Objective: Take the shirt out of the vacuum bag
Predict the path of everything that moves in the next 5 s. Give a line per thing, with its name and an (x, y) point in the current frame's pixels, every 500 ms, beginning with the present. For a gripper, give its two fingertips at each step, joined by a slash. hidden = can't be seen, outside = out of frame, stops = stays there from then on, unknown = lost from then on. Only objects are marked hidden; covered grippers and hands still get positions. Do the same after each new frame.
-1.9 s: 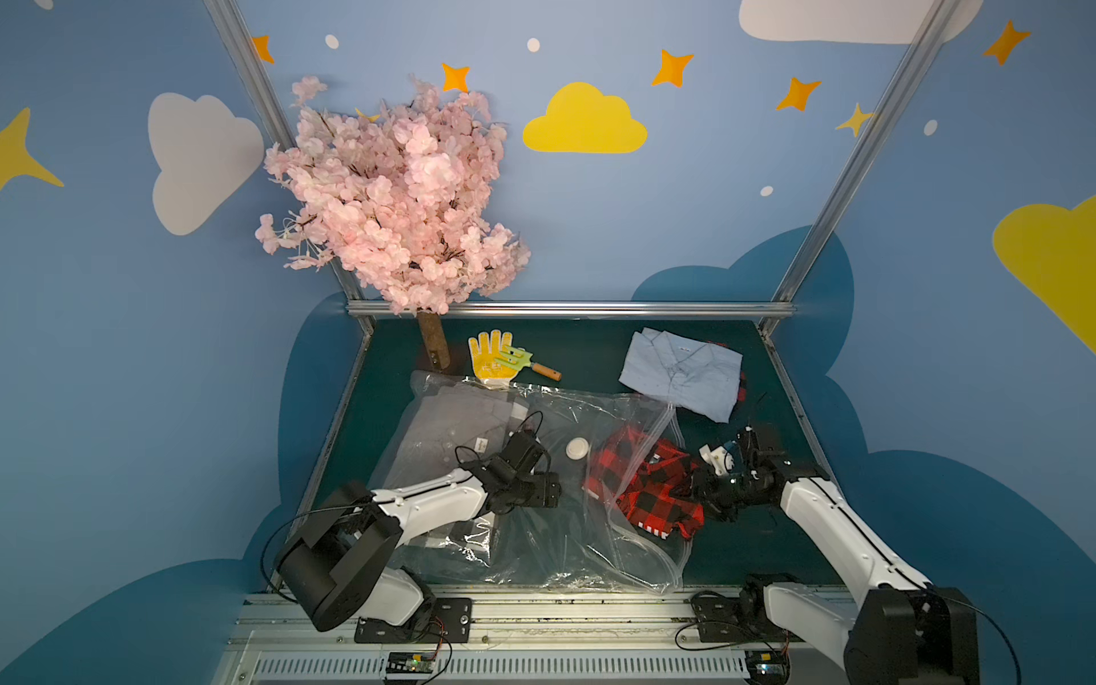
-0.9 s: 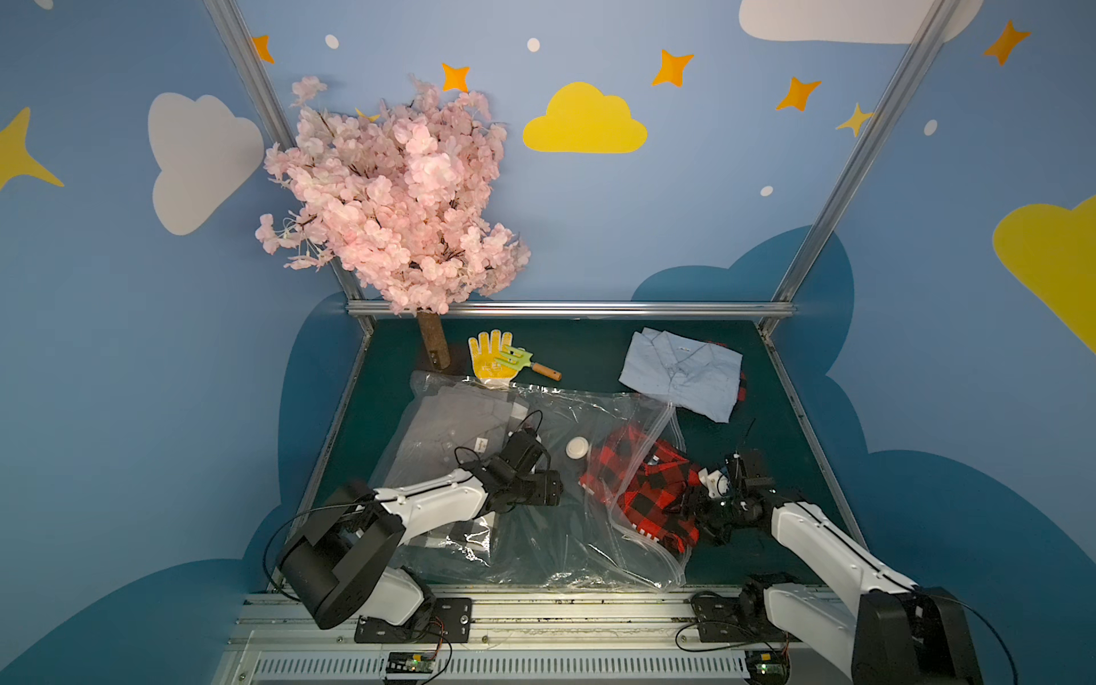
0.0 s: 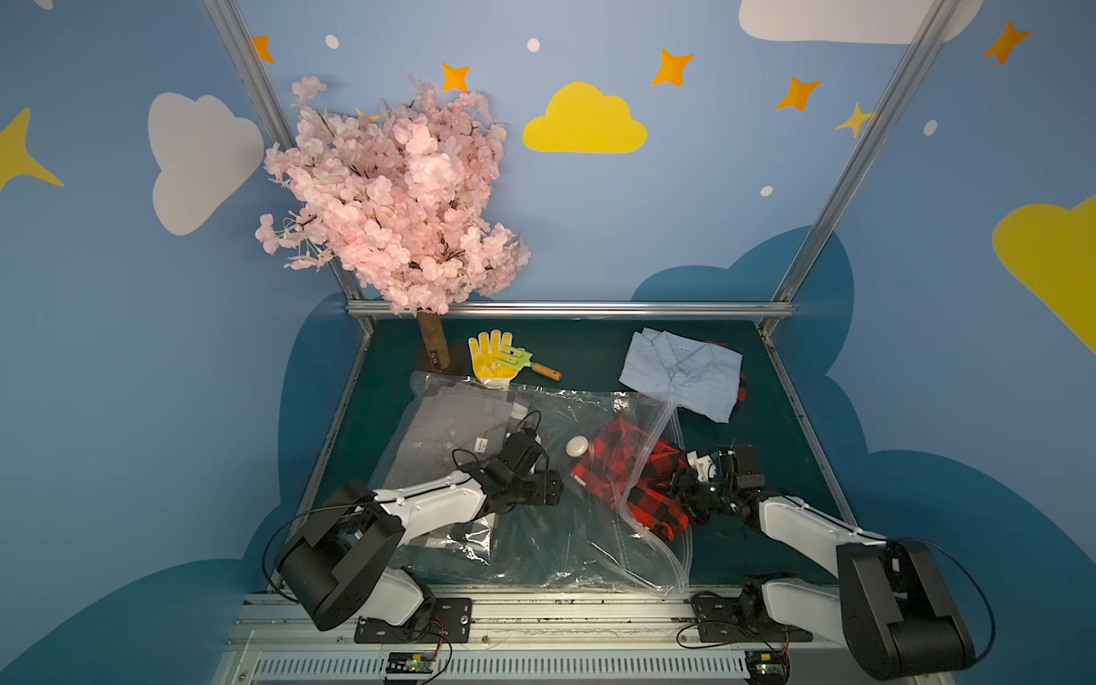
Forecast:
red and black plaid shirt: (635, 476) (634, 474) (651, 479) (685, 457) (692, 402) (670, 351) (663, 344) (679, 359) (687, 373) stops
left gripper: (560, 485)/(558, 498) (564, 482)/(562, 496) (567, 478)/(565, 491) (567, 478)/(565, 491) (568, 476)/(566, 489) (570, 472)/(568, 485) (570, 468)/(569, 482) (572, 468)/(570, 481) (573, 468)/(572, 481) (585, 485)/(580, 500) (631, 484)/(625, 500)
right gripper: (656, 483)/(658, 490) (660, 486)/(662, 493) (690, 483)/(692, 490) (718, 449)/(720, 456) (715, 383)/(717, 390) (692, 324)/(694, 331) (685, 318)/(687, 325) (707, 339)/(709, 346) (733, 354)/(739, 368) (735, 373)/(744, 388) (687, 448)/(697, 462)

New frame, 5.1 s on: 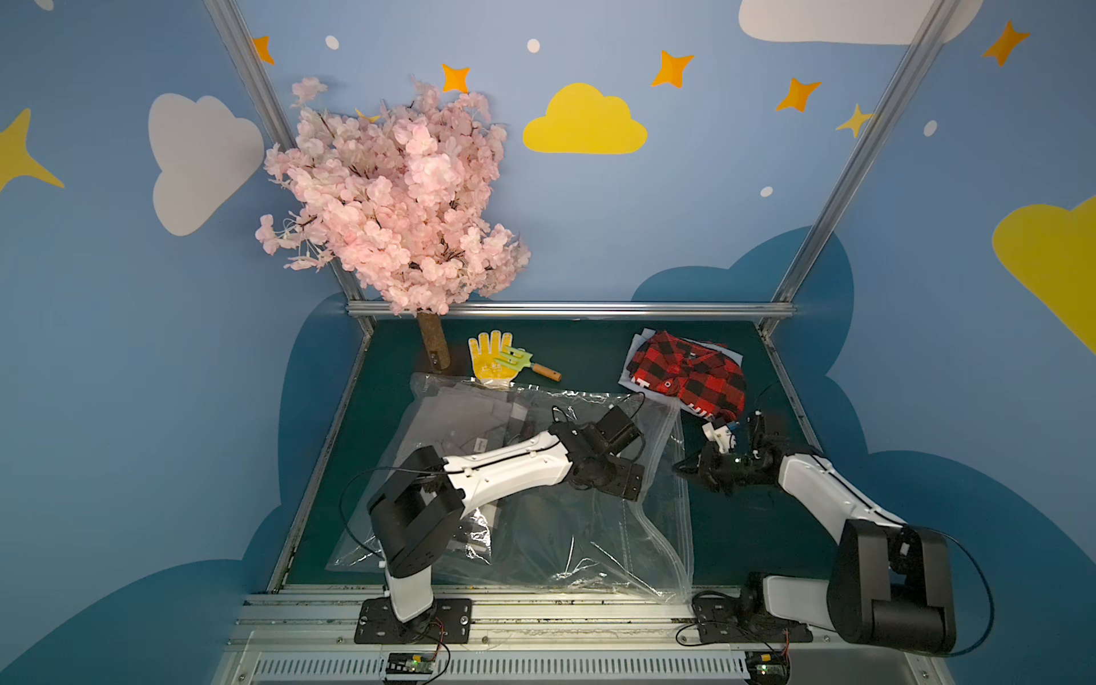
black and white checked shirt: (459, 474) (459, 474) (459, 474) (459, 474) (459, 474) (459, 474) (459, 474) (462, 474) (469, 473) (476, 474) (483, 479)
left gripper: (642, 483)/(635, 498) (662, 499)/(654, 513) (607, 480)/(600, 495) (467, 437)/(465, 451) (404, 421)/(399, 435) (398, 414)/(396, 431) (406, 420)/(404, 430) (408, 420)/(406, 426) (413, 407)/(411, 412) (420, 409)/(418, 414) (423, 404)/(421, 409)
right gripper: (675, 466)/(685, 479) (666, 494)/(674, 506) (657, 508)/(663, 520) (642, 502)/(647, 513) (627, 493)/(632, 503) (617, 490)/(622, 501) (607, 488)/(612, 499) stops

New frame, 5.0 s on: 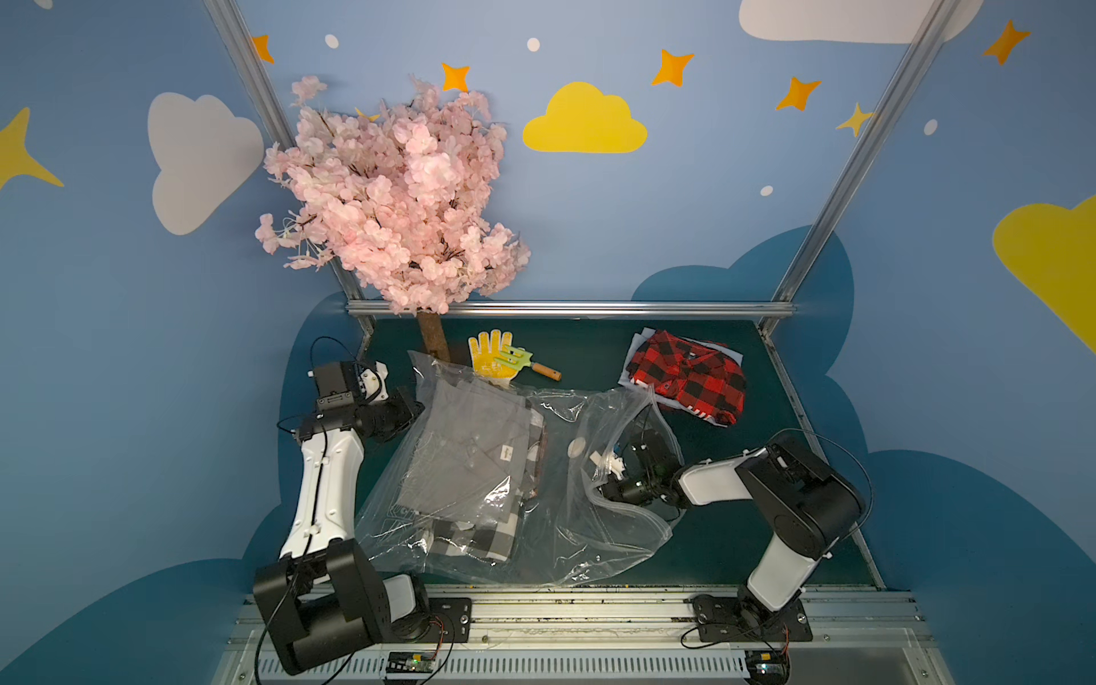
grey folded shirt: (466, 450) (494, 452) (522, 453) (544, 457) (568, 469) (571, 478) stops
black and white checked shirt: (483, 479) (505, 478) (528, 477) (546, 479) (573, 489) (581, 496) stops
left gripper: (423, 404)/(421, 409) (443, 384)/(442, 390) (464, 365)/(462, 370) (477, 352)/(476, 357) (478, 341)/(476, 347) (463, 358)/(461, 364) (455, 373)/(454, 383) (475, 379)/(473, 402) (558, 408)/(552, 433) (614, 423)/(607, 446) (660, 433)/(654, 453)
right gripper: (601, 486)/(606, 497) (618, 490)/(623, 501) (635, 494)/(641, 505) (650, 498)/(655, 508) (668, 496)/(671, 506) (664, 496)/(669, 509) (660, 496)/(666, 510) (659, 494)/(667, 508) (669, 497)/(679, 510) stops

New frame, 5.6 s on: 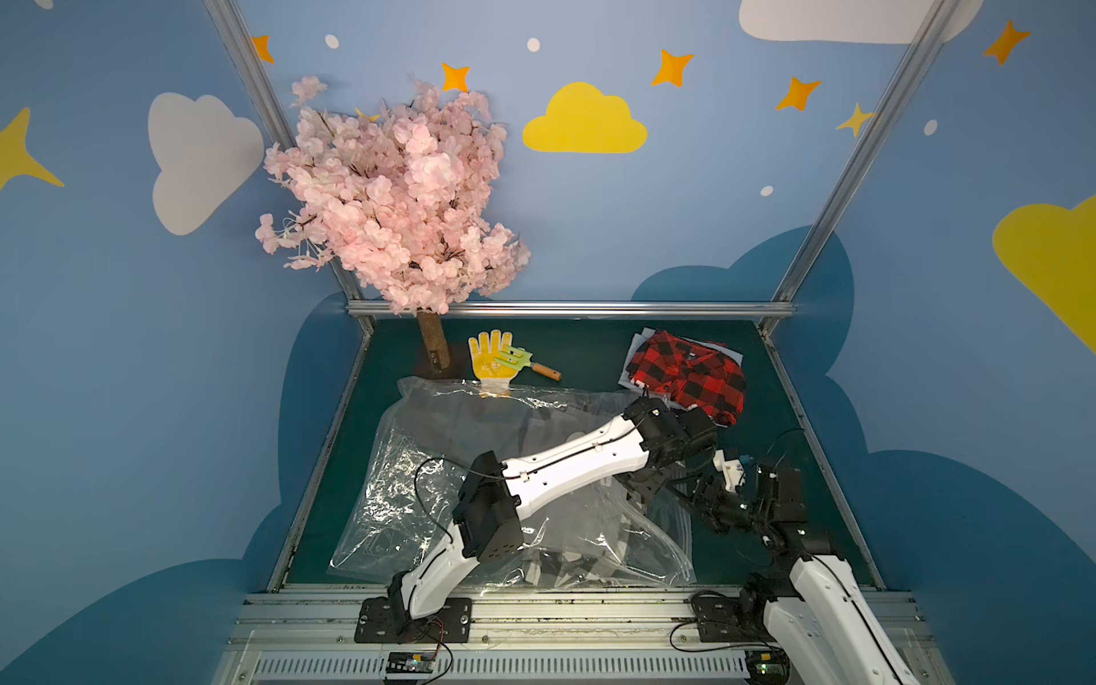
left gripper: (716, 445)/(709, 462) (702, 465)/(692, 479) (687, 474)/(677, 486) (676, 475)/(666, 487) (665, 473)/(656, 485) (652, 469)/(645, 481) (643, 463)/(636, 475) (635, 456)/(628, 466) (622, 486)/(613, 497) (627, 491)/(618, 502) (628, 493)/(620, 503)
right gripper: (678, 490)/(685, 503) (663, 490)/(668, 502) (651, 490)/(656, 502) (643, 489)/(648, 501) (639, 484)/(644, 495) (635, 479)/(638, 489) (626, 476)/(629, 486) (630, 474)/(635, 485) (640, 468)/(646, 480) stops

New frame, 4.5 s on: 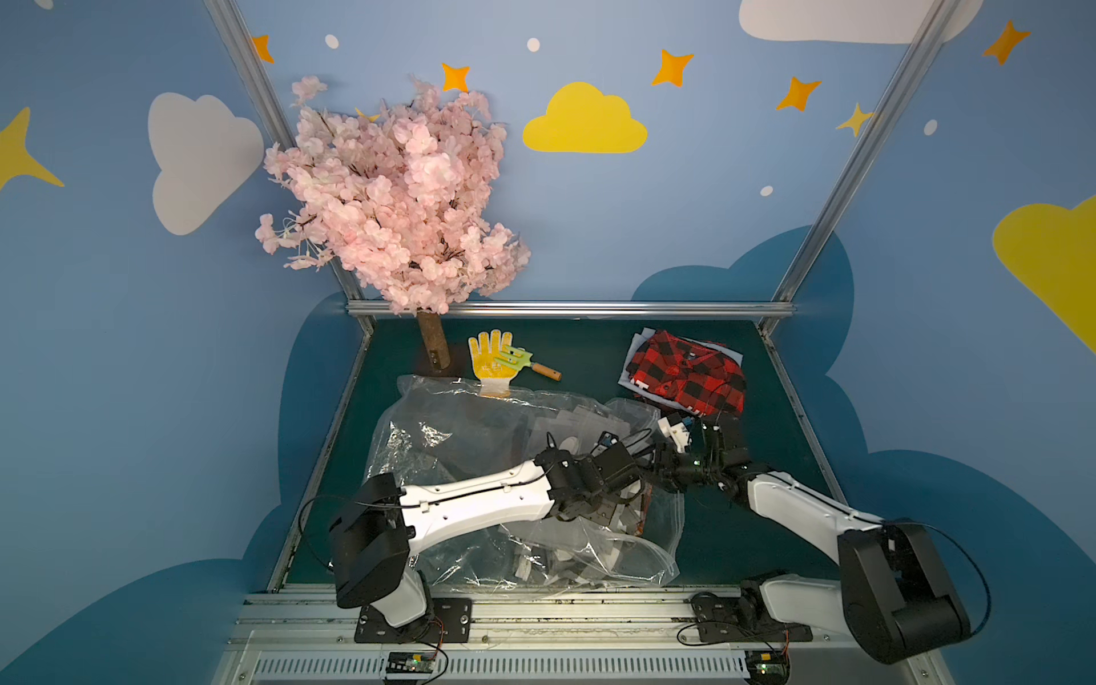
grey folded shirt: (565, 478) (565, 478) (565, 478) (565, 478) (566, 478) (567, 478) (572, 479) (585, 481) (598, 484) (622, 485) (655, 485)
left gripper: (627, 491)/(618, 502) (628, 493)/(620, 503) (627, 488)/(618, 498) (625, 483)/(616, 493) (624, 477)/(615, 487) (623, 474)/(615, 485) (621, 476)/(612, 486) (614, 479)/(605, 490) (607, 482)/(599, 493) (602, 486)/(594, 498) (598, 492)/(590, 504)
right gripper: (639, 461)/(644, 474) (641, 459)/(646, 473) (637, 464)/(641, 476) (634, 469)/(637, 479) (630, 467)/(632, 477) (628, 467)/(630, 476) (631, 468)/(633, 475) (639, 465)/(641, 471) (646, 462)/(648, 467) (670, 458)/(671, 464) (704, 455)/(706, 460)

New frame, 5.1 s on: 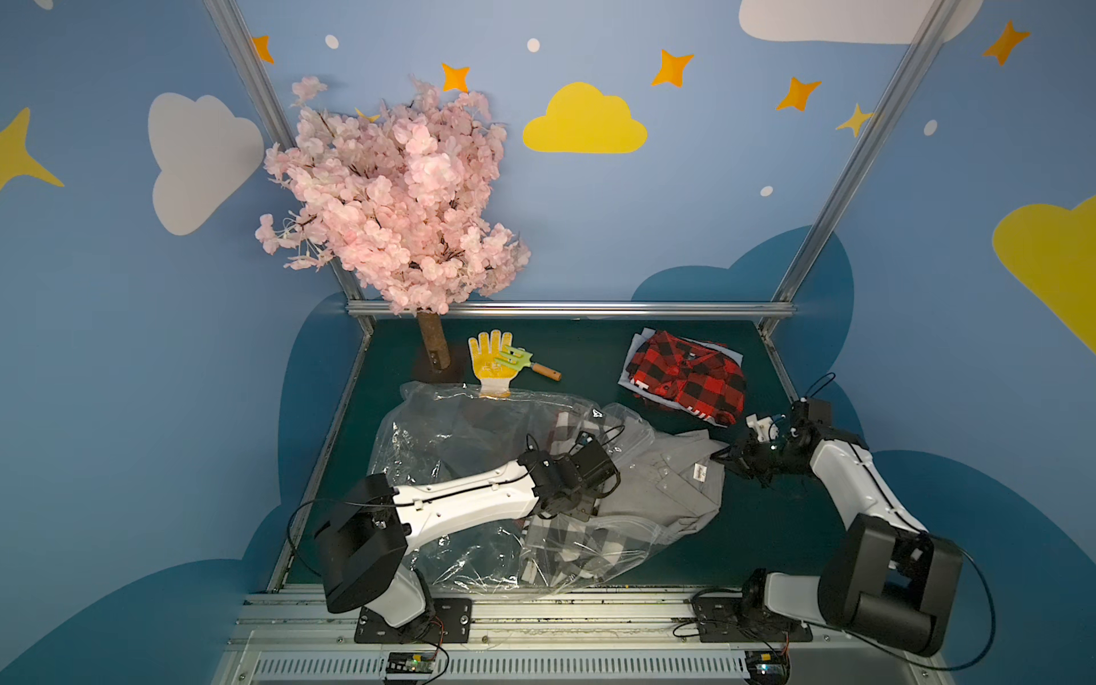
grey folded shirt: (661, 485) (671, 487) (676, 488) (676, 488) (676, 488) (676, 488) (680, 490) (680, 485) (685, 477) (691, 466) (699, 438)
right gripper: (711, 454)/(712, 459) (739, 424)/(745, 441) (748, 423)/(759, 447) (731, 467)/(746, 489) (714, 510)/(733, 531) (729, 510)/(738, 536) (728, 526)/(731, 534) (727, 502)/(729, 510) (736, 474)/(738, 481) (748, 445)/(750, 452) (739, 403)/(740, 410)

